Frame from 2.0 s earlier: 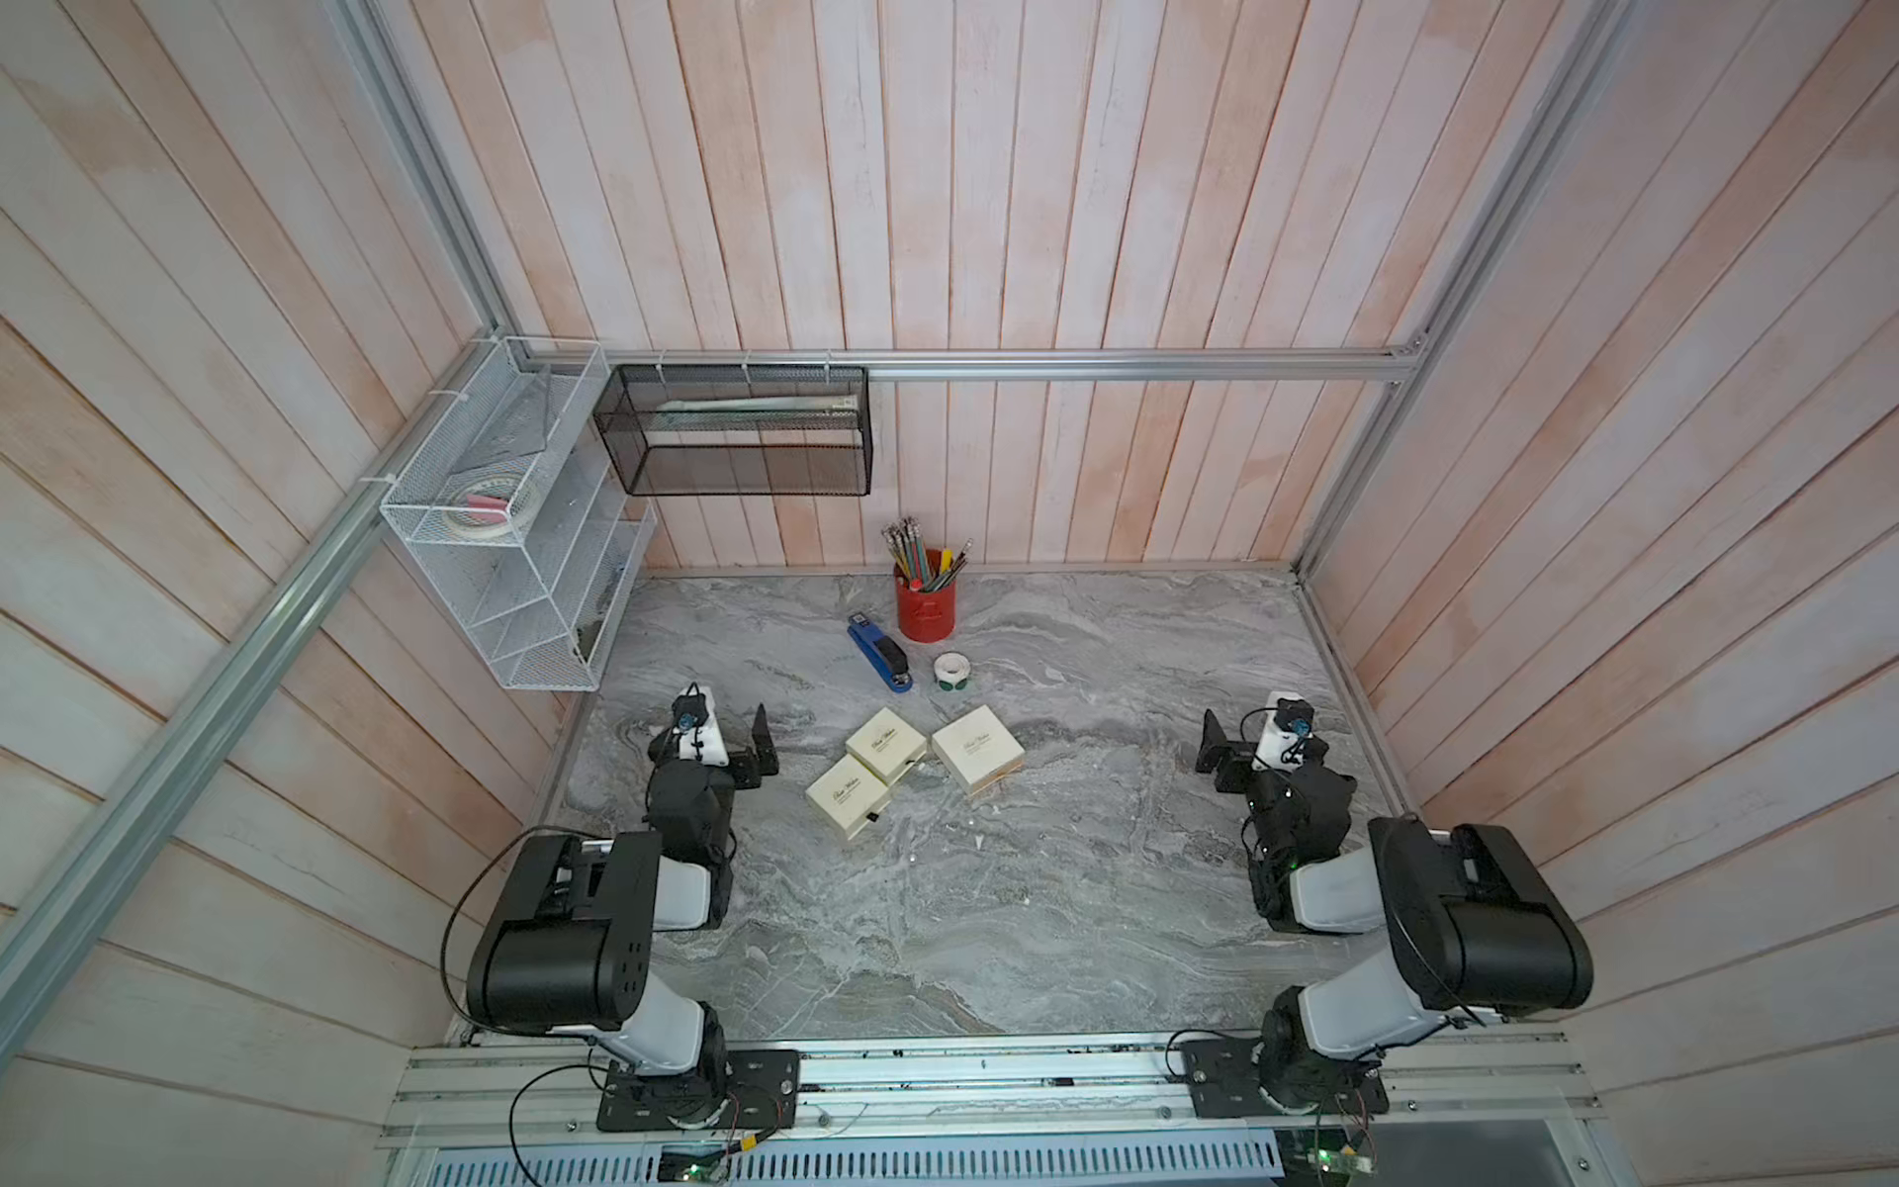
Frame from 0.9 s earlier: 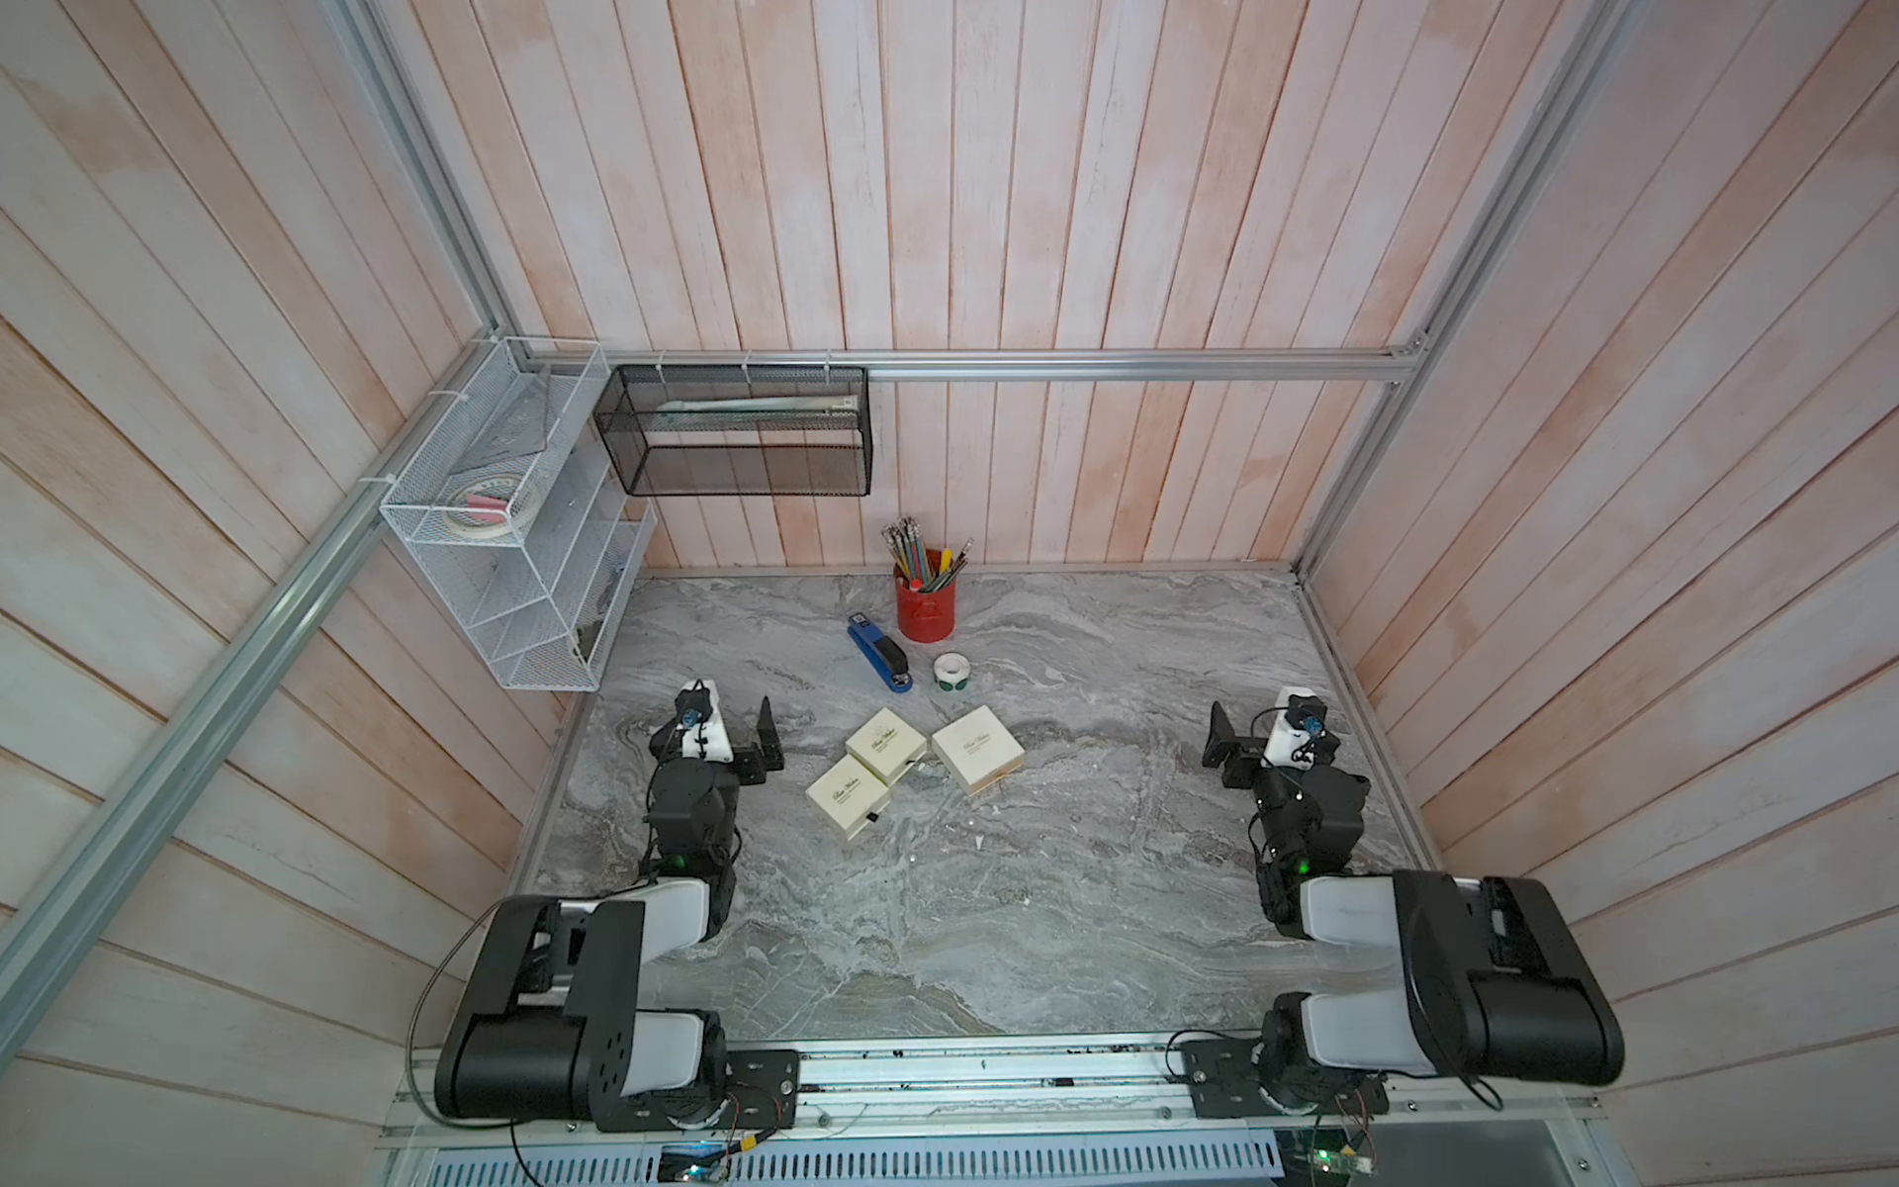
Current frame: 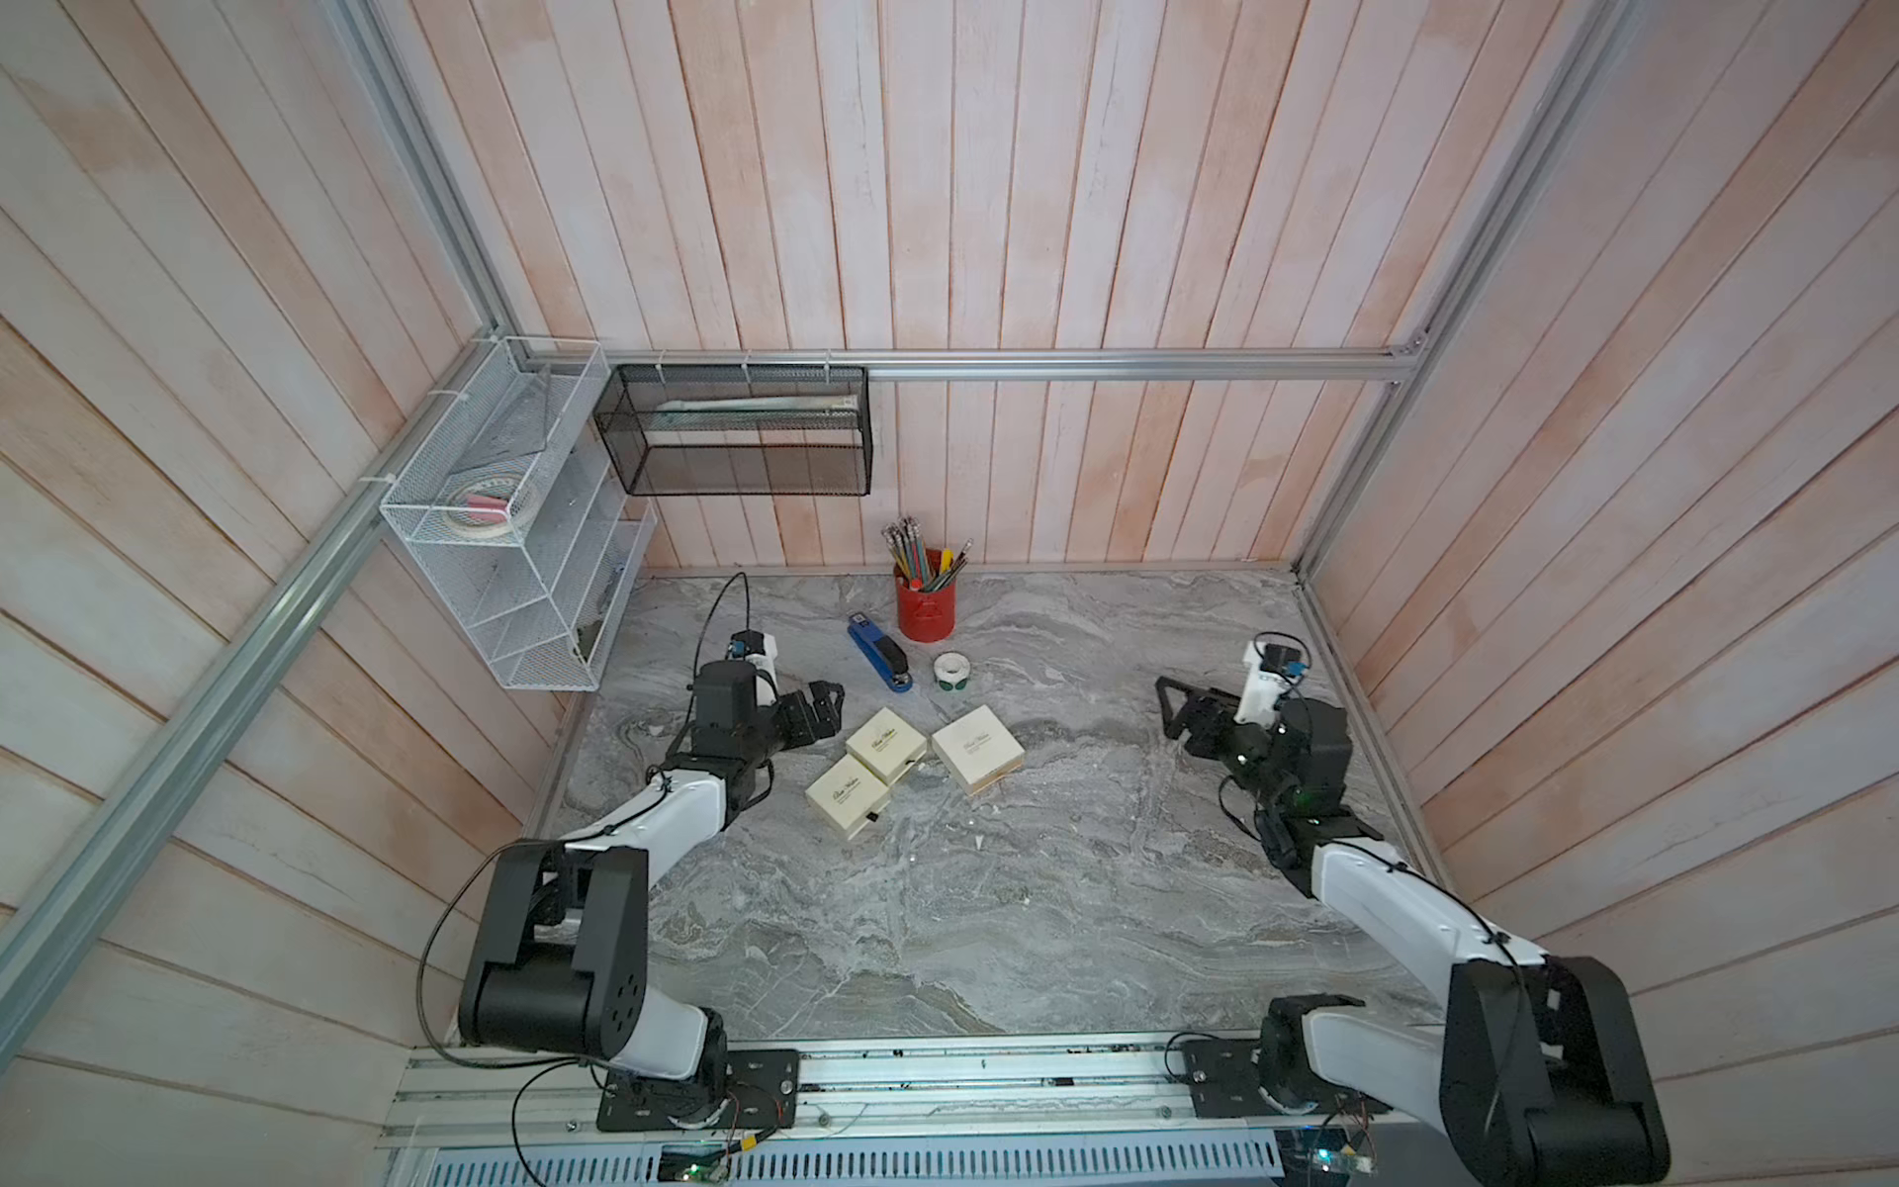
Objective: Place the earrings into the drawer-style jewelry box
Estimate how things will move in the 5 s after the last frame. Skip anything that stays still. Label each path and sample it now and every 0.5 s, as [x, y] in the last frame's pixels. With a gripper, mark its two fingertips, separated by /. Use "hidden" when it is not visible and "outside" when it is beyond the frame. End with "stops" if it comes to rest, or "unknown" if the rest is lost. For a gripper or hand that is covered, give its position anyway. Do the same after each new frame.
robot's left gripper: [783, 706]/[841, 692] [810, 741]/[855, 727] [824, 769]/[858, 757] [831, 794]/[863, 783] stops
robot's right gripper: [1158, 682]/[1203, 693] [969, 760]/[998, 744] [955, 774]/[983, 756] [938, 803]/[960, 783] [906, 819]/[925, 801] [899, 821]/[914, 807] [894, 821]/[905, 811] [892, 824]/[899, 817] [895, 822]/[896, 822] [916, 826]/[917, 826] [933, 835]/[934, 834]

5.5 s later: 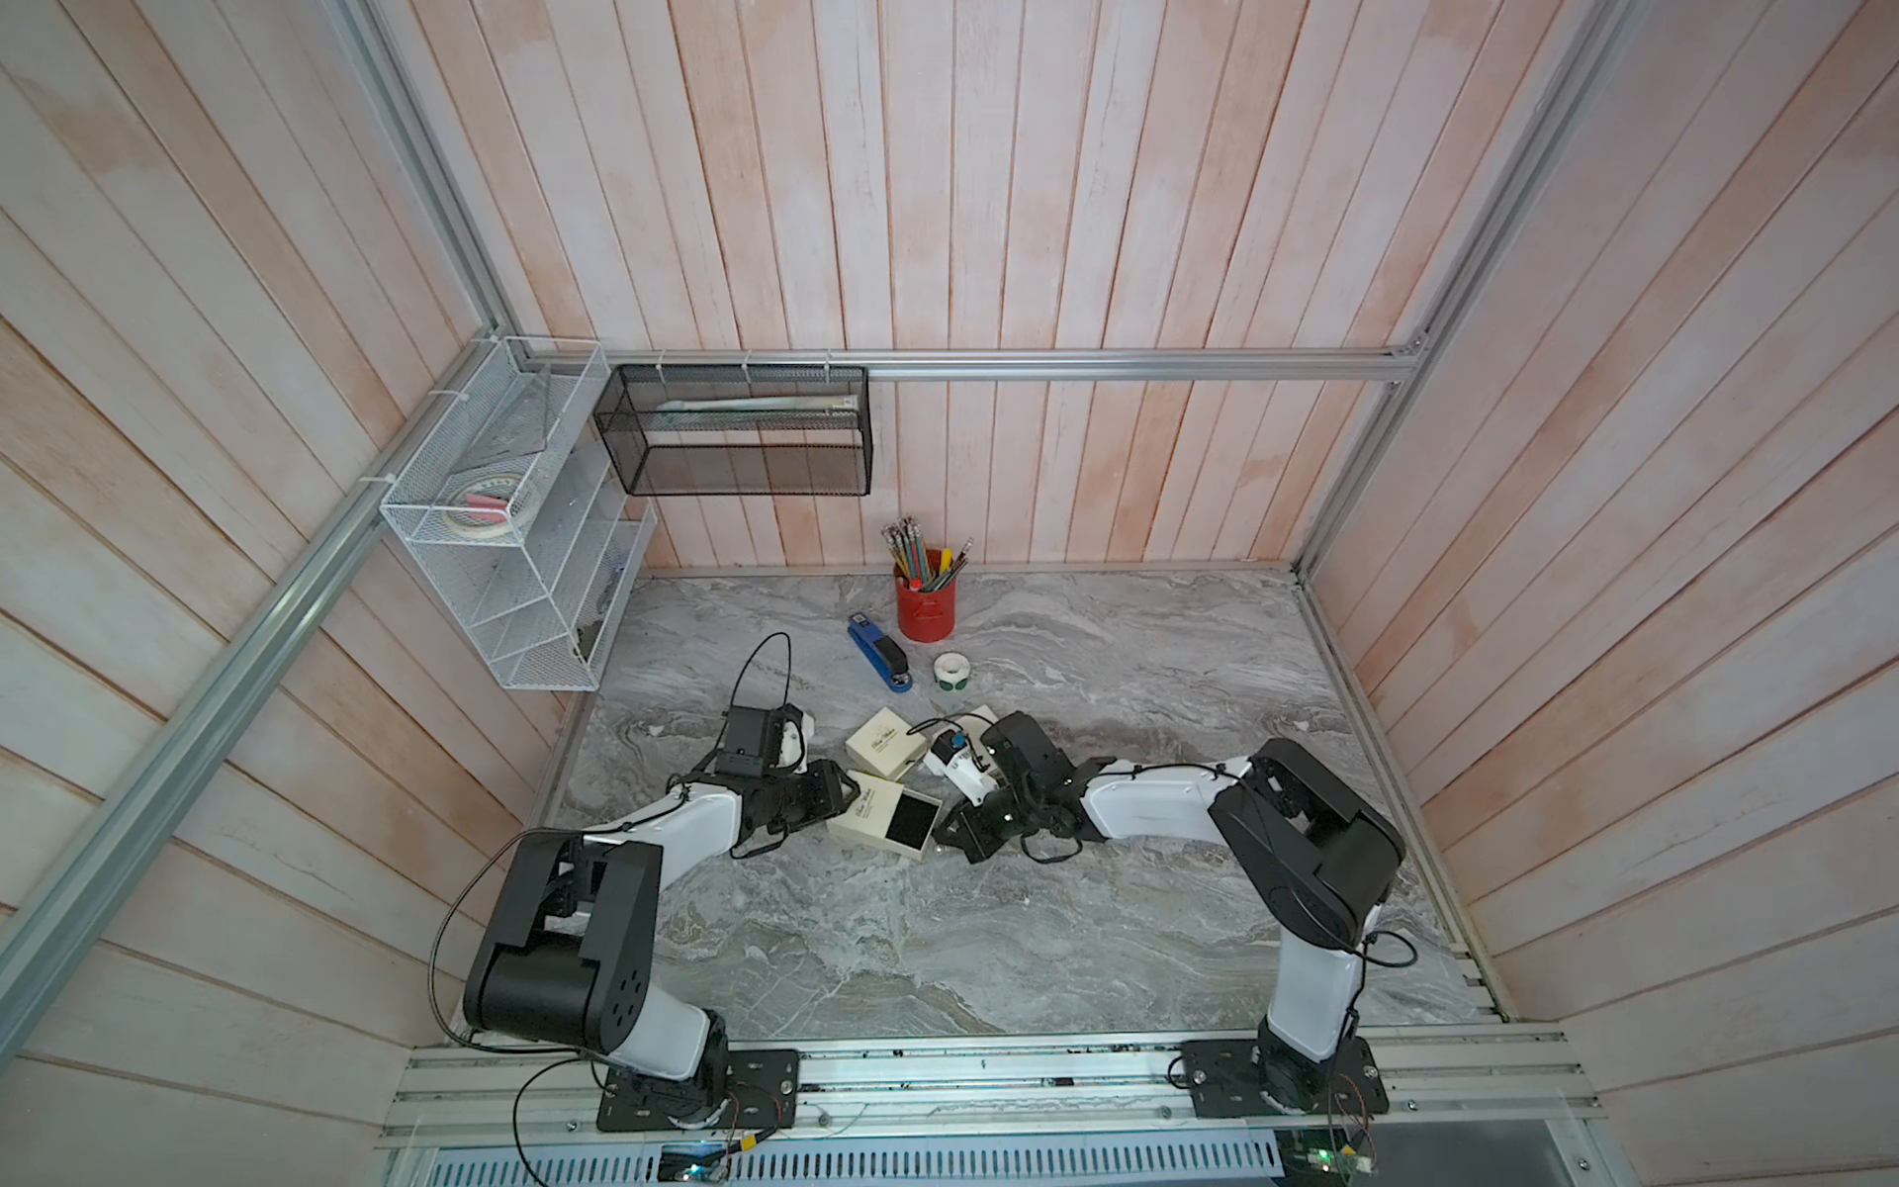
robot's left gripper: [832, 802]/[857, 792] [830, 802]/[859, 790] [775, 727]/[837, 706] [768, 743]/[830, 720] [768, 743]/[830, 720] [778, 759]/[840, 736] [814, 813]/[869, 794] [826, 809]/[881, 791] [840, 810]/[895, 796] [851, 806]/[906, 793] [864, 789]/[918, 780]
robot's right gripper: [937, 838]/[938, 838] [941, 841]/[942, 841] [933, 848]/[934, 848] [918, 843]/[918, 843] [917, 847]/[925, 840] [932, 848]/[941, 841] [951, 857]/[960, 850] [969, 831]/[975, 828] [991, 819]/[994, 817] [997, 812]/[1003, 810] [972, 816]/[981, 810]

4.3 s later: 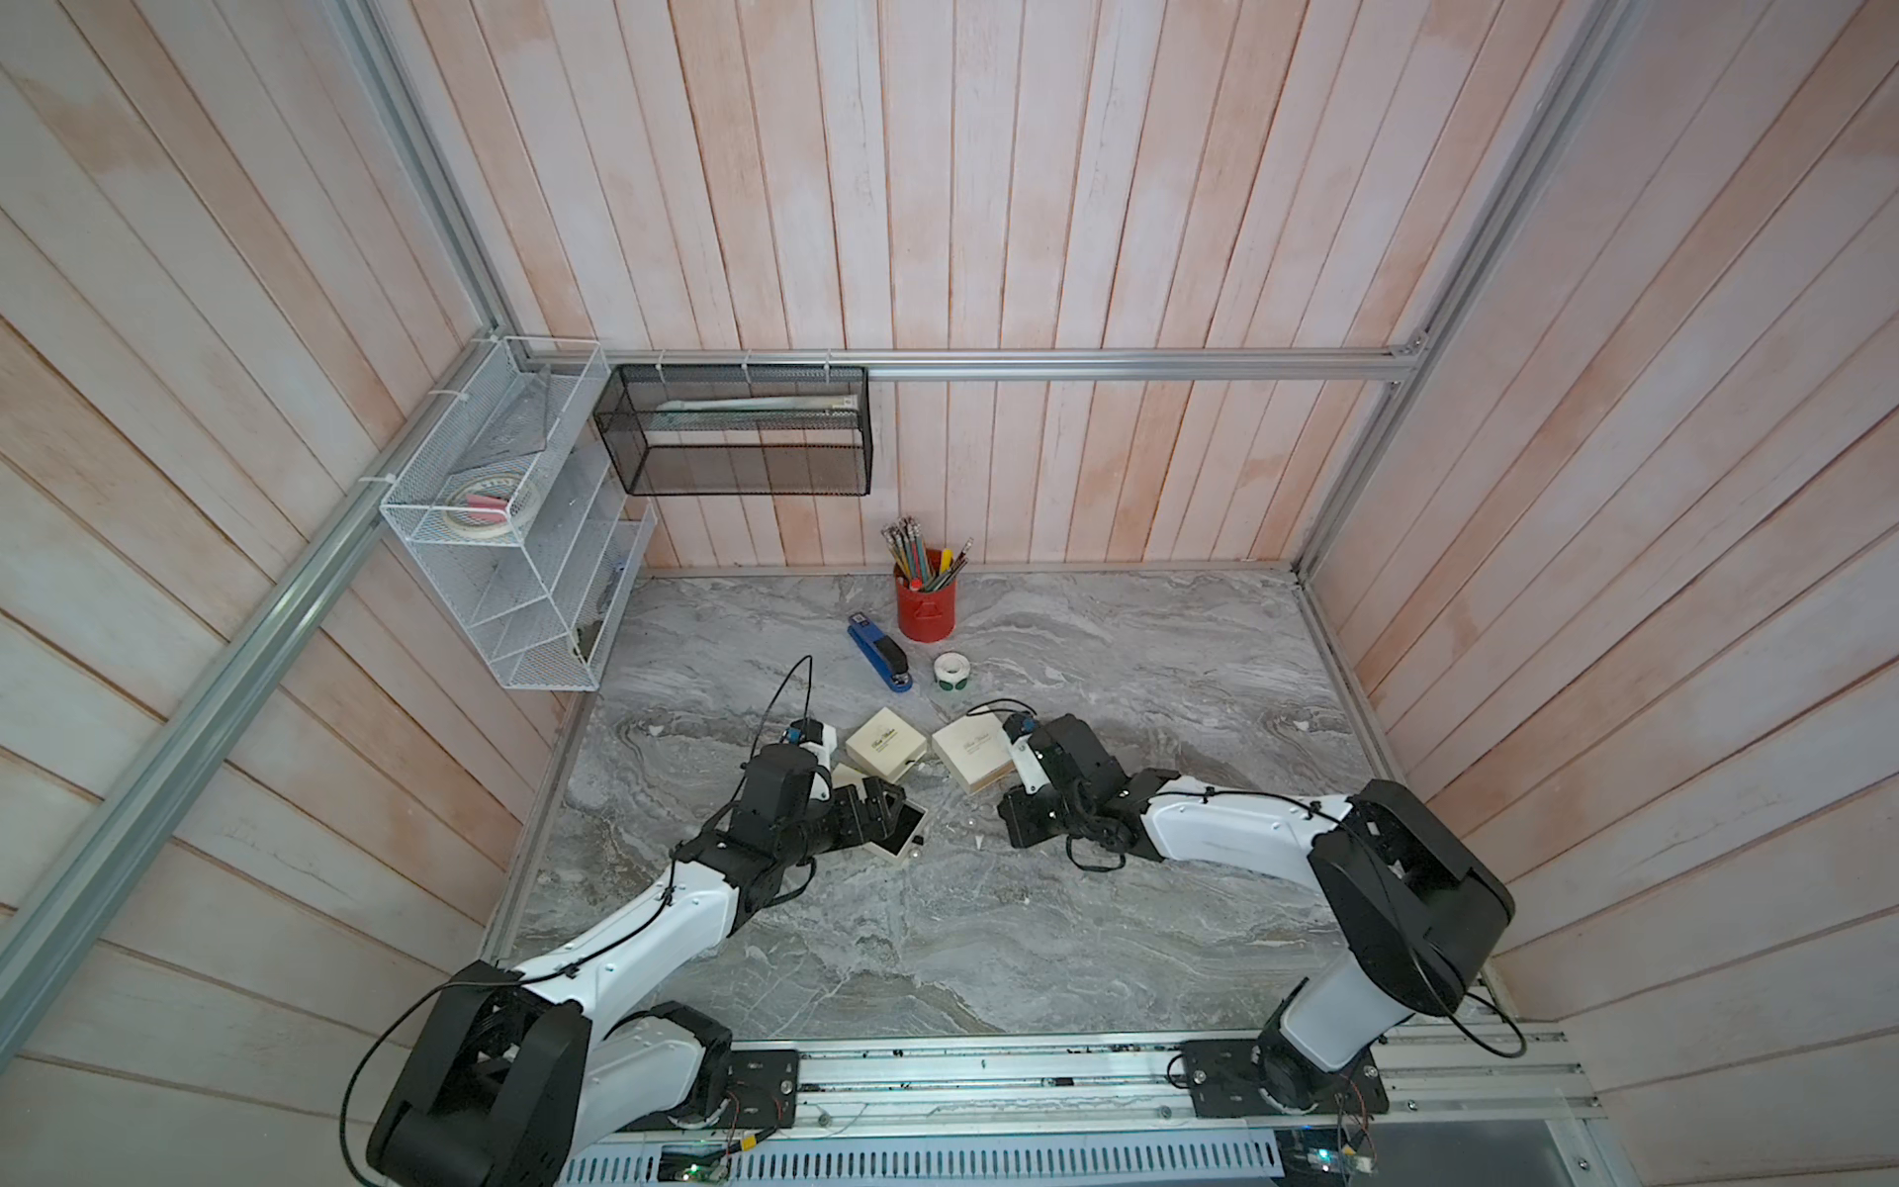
robot's left gripper: [847, 808]/[903, 795] [856, 801]/[911, 789] [839, 803]/[893, 789] [808, 802]/[862, 782] [846, 824]/[905, 813] stops
robot's right gripper: [1000, 811]/[1002, 810] [999, 811]/[1005, 808] [953, 817]/[964, 808] [952, 836]/[961, 825] [965, 810]/[977, 800] [959, 814]/[977, 803] [964, 821]/[982, 813] stops

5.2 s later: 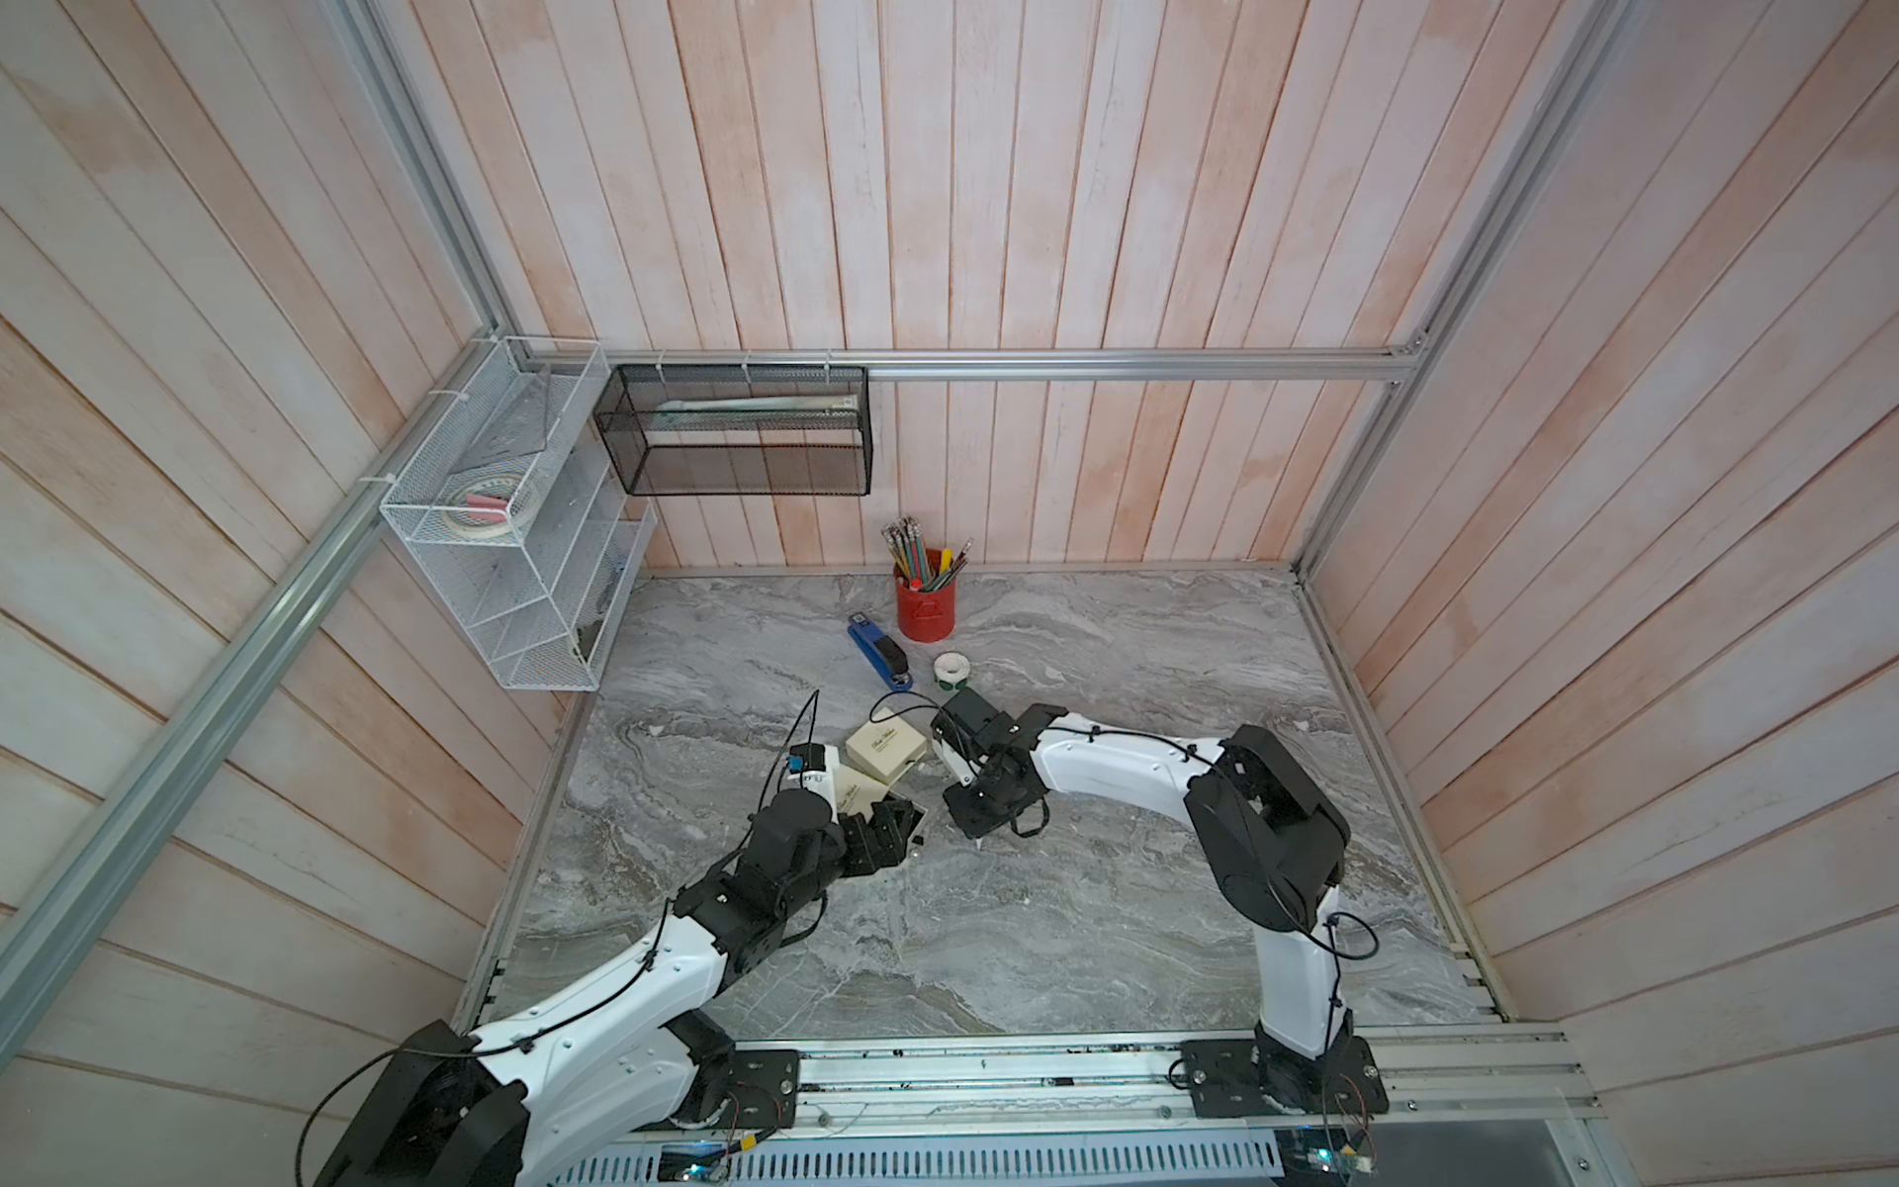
robot's left gripper: [849, 817]/[910, 807] [848, 815]/[909, 806] [844, 812]/[904, 802] [839, 811]/[899, 799] [833, 808]/[892, 795] [825, 799]/[882, 781] [822, 789]/[868, 766] [841, 788]/[874, 767] stops
robot's right gripper: [966, 823]/[980, 816] [970, 821]/[983, 813] [969, 822]/[983, 814] [971, 821]/[983, 814] [976, 821]/[984, 816] [946, 812]/[953, 809] [896, 800]/[902, 798] [886, 811]/[892, 808] stops

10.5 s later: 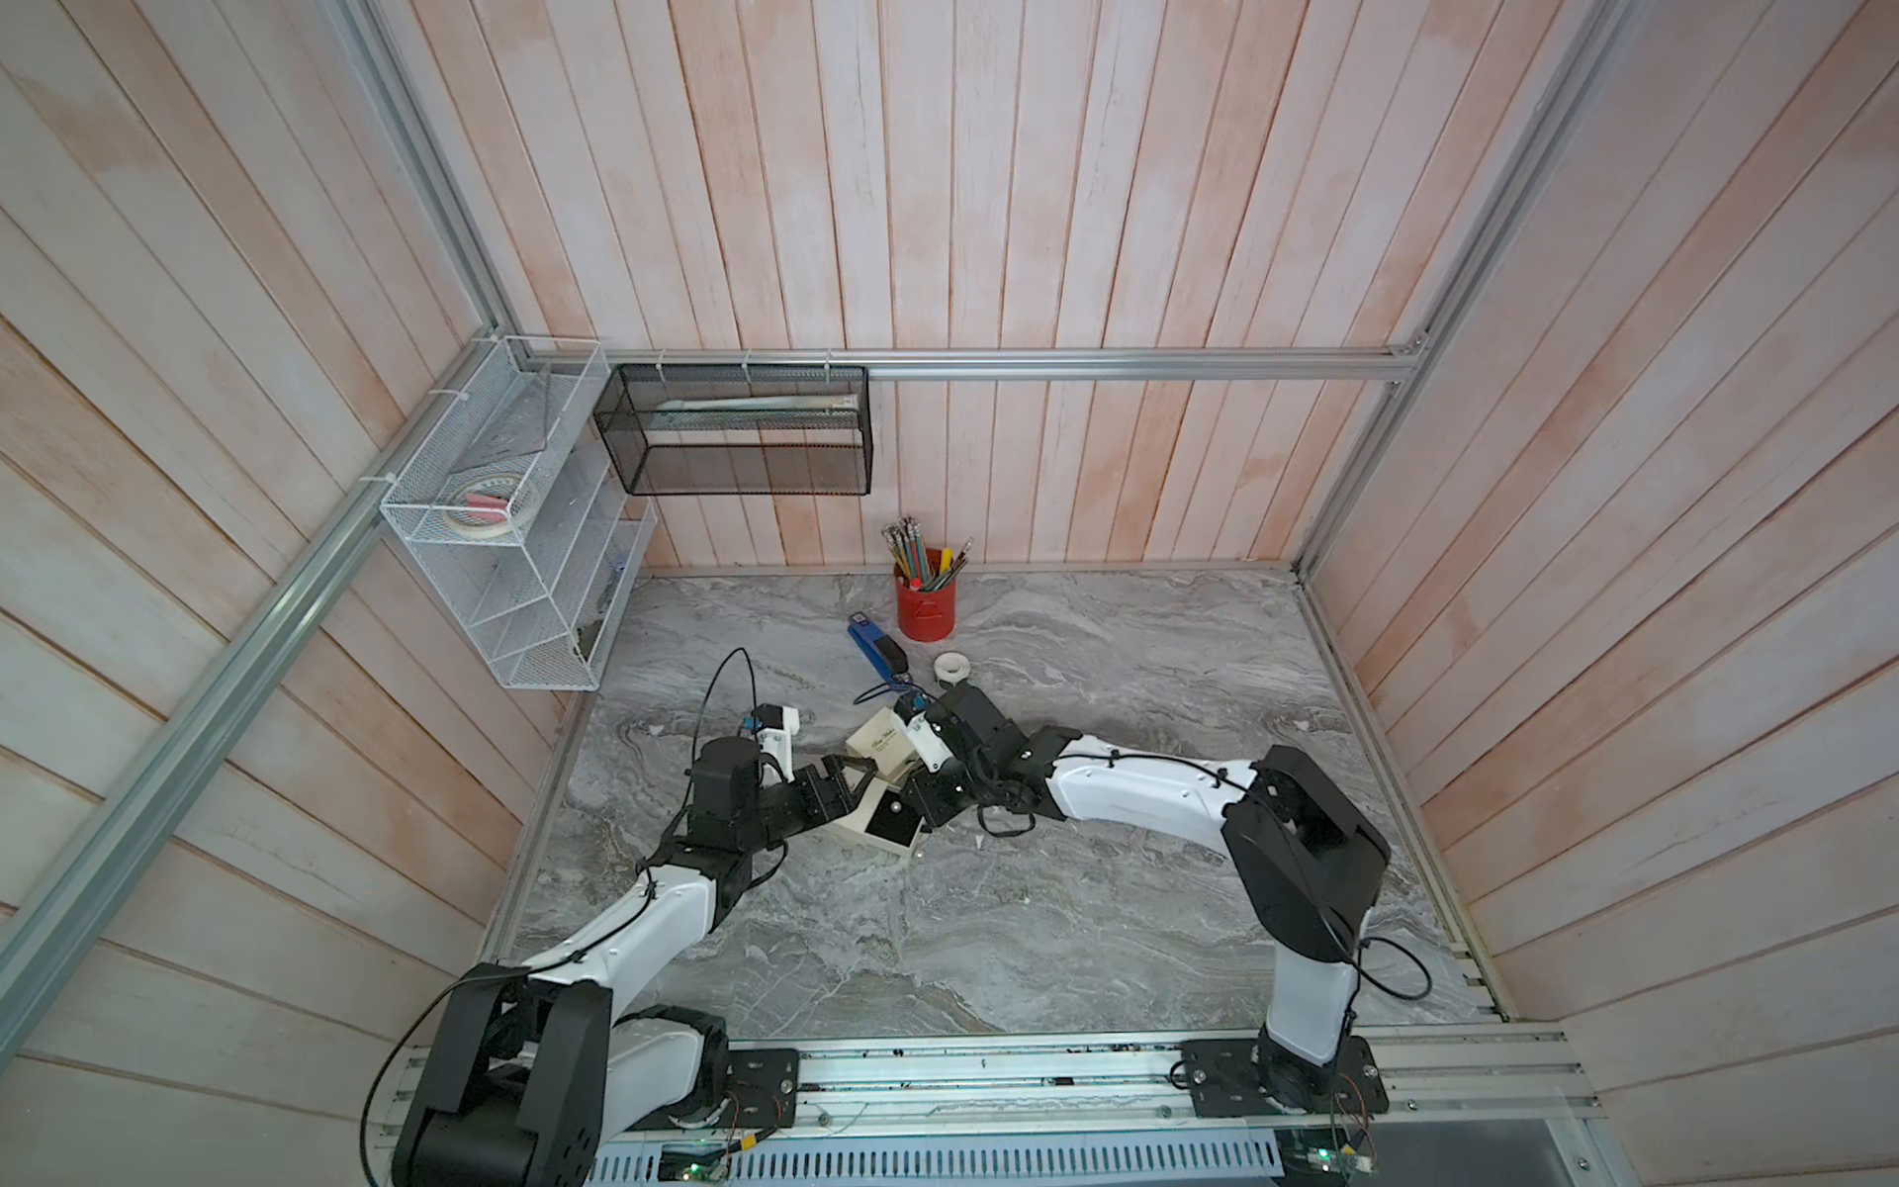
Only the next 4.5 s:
robot's left gripper: [836, 783]/[874, 767] [822, 813]/[872, 794] [811, 855]/[863, 833] [812, 858]/[868, 838] [794, 843]/[852, 816] [781, 841]/[837, 812] [802, 838]/[857, 816] [809, 831]/[862, 810] [829, 848]/[882, 831] [827, 845]/[879, 827]
robot's right gripper: [904, 796]/[913, 789] [928, 831]/[938, 822] [915, 856]/[930, 838] [910, 856]/[925, 838] [911, 855]/[923, 840] [910, 861]/[922, 846] [910, 867]/[921, 855] [910, 867]/[927, 849] [913, 854]/[929, 838] [913, 848]/[930, 831]

